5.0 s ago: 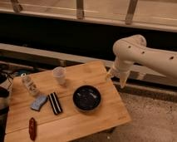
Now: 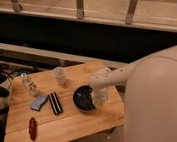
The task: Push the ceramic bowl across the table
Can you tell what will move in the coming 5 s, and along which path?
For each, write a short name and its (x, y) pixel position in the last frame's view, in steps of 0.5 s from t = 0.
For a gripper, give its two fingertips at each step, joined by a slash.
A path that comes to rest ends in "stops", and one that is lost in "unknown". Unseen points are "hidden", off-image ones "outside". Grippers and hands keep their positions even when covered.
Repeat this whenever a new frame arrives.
robot's right gripper: (99, 107)/(101, 107) (98, 106)/(104, 108) (105, 97)/(120, 105) (104, 99)/(117, 106) (98, 103)/(101, 104) (96, 102)/(101, 104) (93, 93)/(109, 100) (98, 88)/(116, 98) (99, 96)/(110, 102) (102, 98)/(118, 109) (114, 99)/(128, 111)

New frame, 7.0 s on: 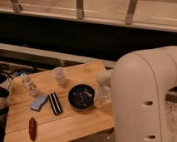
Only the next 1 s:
black ceramic bowl: (82, 97) (74, 94) (69, 93)
robot's right gripper: (97, 106)/(101, 108) (88, 106)/(92, 107) (83, 105)/(87, 107)

